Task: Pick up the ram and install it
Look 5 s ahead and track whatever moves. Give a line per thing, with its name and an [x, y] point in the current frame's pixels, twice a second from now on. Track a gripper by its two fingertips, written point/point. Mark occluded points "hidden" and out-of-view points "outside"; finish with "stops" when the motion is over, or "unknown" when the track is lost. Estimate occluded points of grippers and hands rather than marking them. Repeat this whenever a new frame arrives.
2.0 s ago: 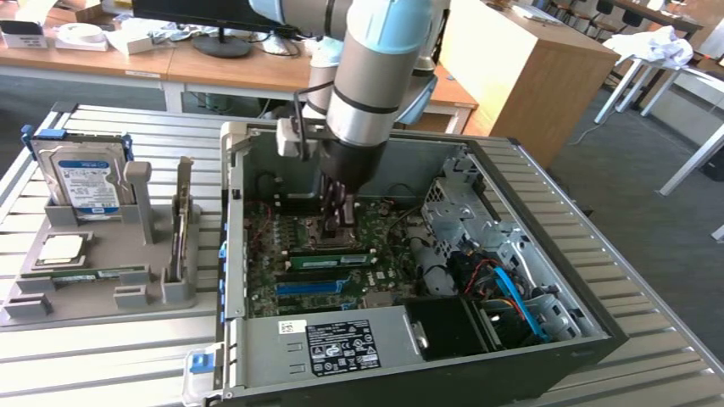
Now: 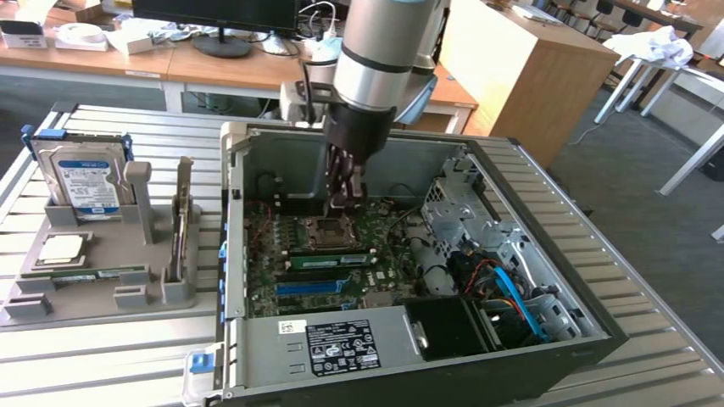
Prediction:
gripper: [332, 216]/[332, 216] [332, 212]/[332, 212] [333, 212]/[333, 212] [338, 212]/[338, 212] [346, 212]/[346, 212] [349, 212]/[349, 212] [349, 212]/[349, 212] [350, 208]/[350, 208] [351, 204]/[351, 204] stops

